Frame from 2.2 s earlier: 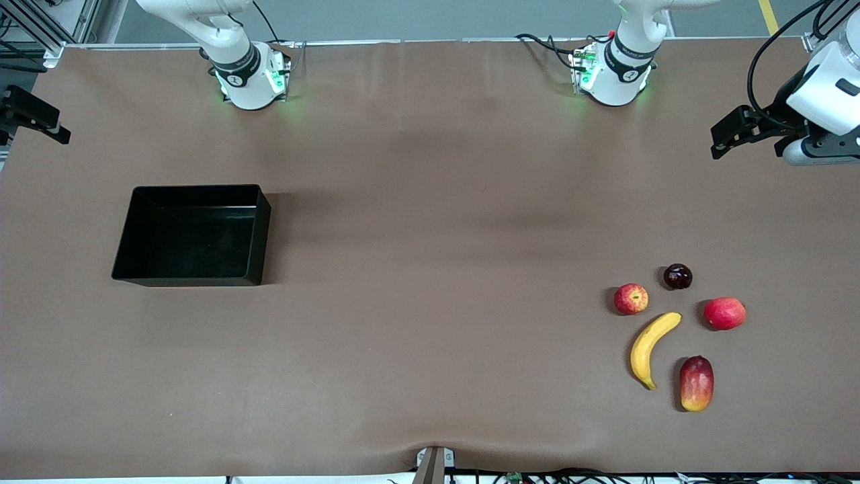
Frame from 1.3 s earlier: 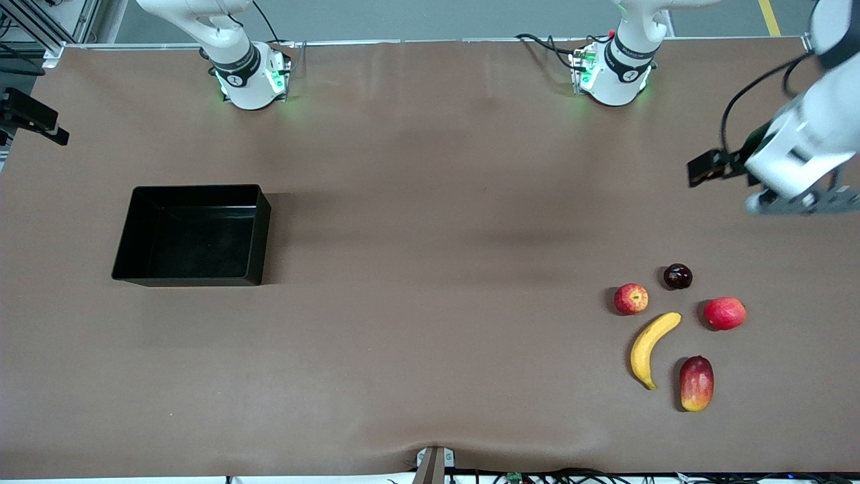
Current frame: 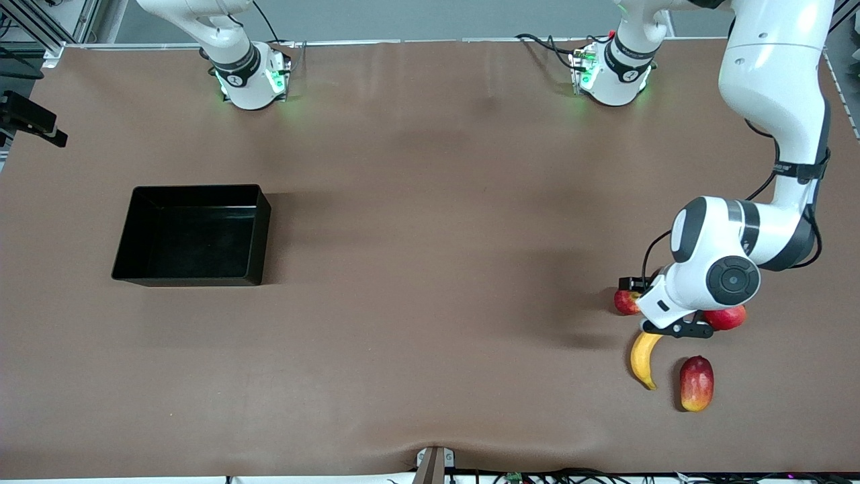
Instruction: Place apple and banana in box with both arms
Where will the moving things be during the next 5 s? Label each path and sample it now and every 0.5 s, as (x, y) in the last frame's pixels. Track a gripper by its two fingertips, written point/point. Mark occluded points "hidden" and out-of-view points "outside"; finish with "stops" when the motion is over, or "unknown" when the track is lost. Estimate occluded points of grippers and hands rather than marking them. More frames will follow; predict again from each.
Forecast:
red-yellow apple: (632, 298) (632, 298) (632, 298) (631, 299) (628, 301) (622, 306) (611, 301) (599, 297) (604, 301) (613, 308) (613, 311)
robot's left gripper: (627, 287)/(667, 290) (618, 299)/(657, 301) (614, 298)/(652, 301) (618, 299)/(644, 301) (615, 303)/(640, 305) (613, 305)/(640, 308) (604, 300)/(631, 302) (581, 295)/(608, 295) (593, 302)/(620, 300) (598, 312)/(626, 308) (598, 312)/(625, 308)
robot's right gripper: (6, 141)/(64, 142) (11, 142)/(68, 142) (11, 142)/(68, 142) (11, 142)/(68, 142) (11, 142)/(68, 142) (10, 142)/(68, 142) (40, 171)/(94, 171) (67, 186)/(113, 188) (129, 178)/(171, 173) (123, 175)/(163, 173) (102, 223)/(142, 226)

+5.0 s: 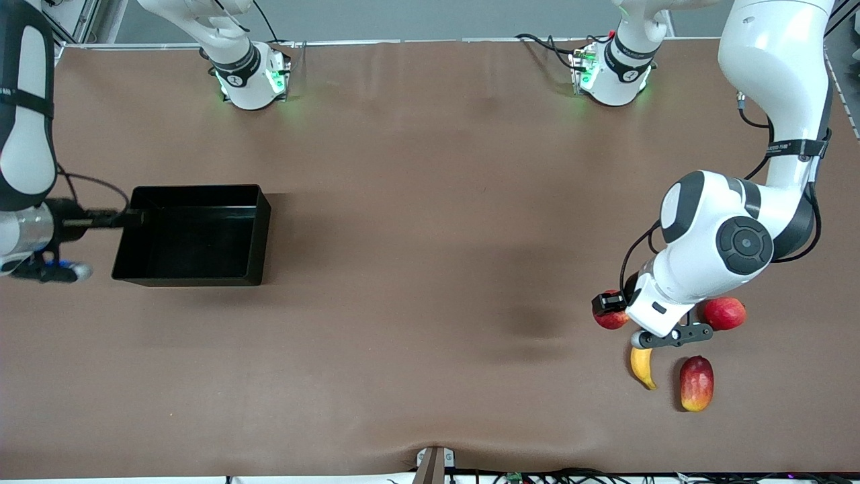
black box: (191, 235) (191, 235) (191, 235) (191, 235) (191, 235) (190, 236) (187, 236) (195, 232) (203, 228) (253, 222) (315, 215)
red-yellow apple: (613, 311) (619, 312) (633, 314) (648, 315) (662, 313) (667, 312) (676, 313) (677, 311) (677, 308) (674, 305) (670, 301)
robot's left gripper: (598, 312)/(625, 308) (602, 313)/(630, 309) (616, 318)/(643, 312) (639, 321)/(667, 314) (650, 319)/(678, 311) (652, 318)/(680, 309) (665, 318)/(691, 309) (665, 314)/(692, 304) (665, 313)/(691, 304) stops
robot's right gripper: (105, 215)/(145, 217) (109, 235)/(147, 239) (101, 245)/(141, 249) (84, 238)/(123, 243) (91, 235)/(129, 238) (105, 238)/(122, 240) (119, 239)/(122, 239) (119, 235)/(121, 235) (133, 225)/(135, 225) (159, 223)/(161, 223) (228, 224)/(231, 223)

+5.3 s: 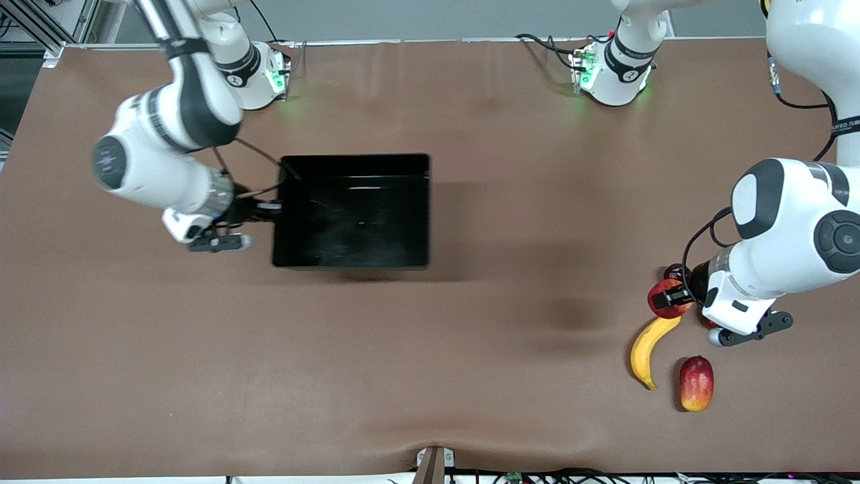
black box: (352, 211) (424, 213) (470, 232) (480, 241) stops
red-yellow apple: (668, 298) (658, 274) (606, 250) hidden hidden hidden hidden (515, 231) stops
robot's left gripper: (655, 304)/(682, 295) (644, 279)/(672, 272) (593, 251)/(622, 248) (514, 239)/(541, 238) (494, 231)/(519, 232) (500, 227)/(523, 228) (502, 245)/(540, 245) (596, 274)/(642, 273) (631, 314)/(670, 327) (643, 330)/(672, 347) (644, 341)/(657, 350)
robot's right gripper: (282, 219)/(285, 219) (352, 217)/(355, 217) (404, 226)/(406, 226) (393, 249)/(418, 253) (342, 221)/(378, 231) (231, 216)/(272, 224) (95, 224)/(141, 235) (83, 232)/(129, 242) (88, 232)/(133, 242) (43, 185)/(93, 196) (22, 174)/(73, 185)

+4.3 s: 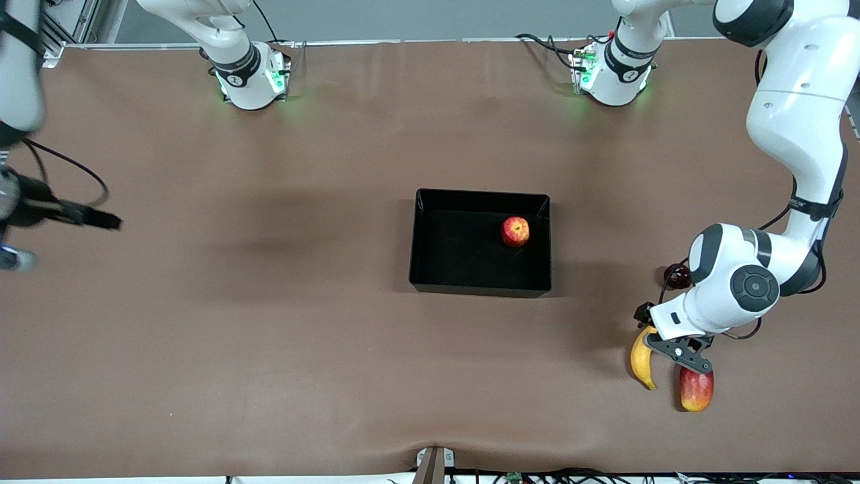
yellow banana: (649, 347) (651, 352) (626, 351) (537, 295) (462, 248) (447, 248) (455, 250) stops
robot's left gripper: (640, 325)/(675, 343) (644, 338)/(657, 346) (618, 330)/(632, 339) (520, 273)/(535, 279) (443, 233)/(457, 236) (433, 238)/(447, 241) (442, 243)/(456, 246) (447, 259)/(486, 262) (544, 267)/(592, 255) (619, 259)/(670, 245) (692, 212)/(748, 208)
robot's right gripper: (73, 215)/(119, 226) (21, 170)/(72, 181) (23, 173)/(75, 184) (4, 172)/(55, 184) (5, 166)/(55, 178) (8, 167)/(60, 179) (5, 172)/(60, 174) (0, 171)/(56, 174) stops

